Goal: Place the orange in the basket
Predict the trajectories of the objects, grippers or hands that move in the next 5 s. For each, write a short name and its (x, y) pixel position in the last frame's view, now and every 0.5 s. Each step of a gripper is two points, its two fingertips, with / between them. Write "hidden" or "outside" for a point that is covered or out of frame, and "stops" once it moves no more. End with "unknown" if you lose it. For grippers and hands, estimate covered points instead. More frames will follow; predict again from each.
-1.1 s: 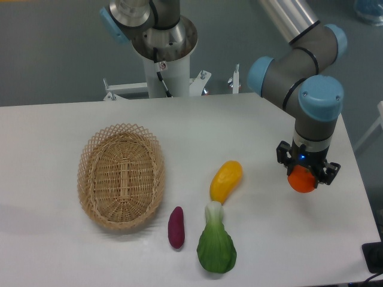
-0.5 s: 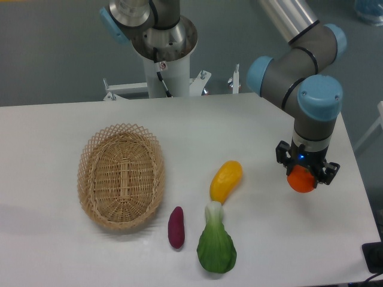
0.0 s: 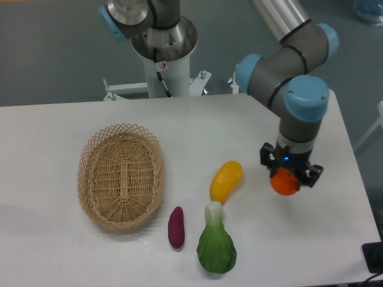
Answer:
orange: (285, 182) (233, 185) (181, 184) (141, 183) (119, 185) (108, 189) (112, 187) (117, 186) stops
gripper: (301, 185)/(279, 175) (245, 189)/(226, 179) (192, 189)/(175, 177) (149, 187)/(133, 175) (127, 191)/(113, 178) (125, 194)/(104, 174) (157, 189)/(132, 171) (221, 185)/(189, 173) (277, 178)/(244, 165) (309, 161)/(277, 147) (311, 161)/(279, 146)

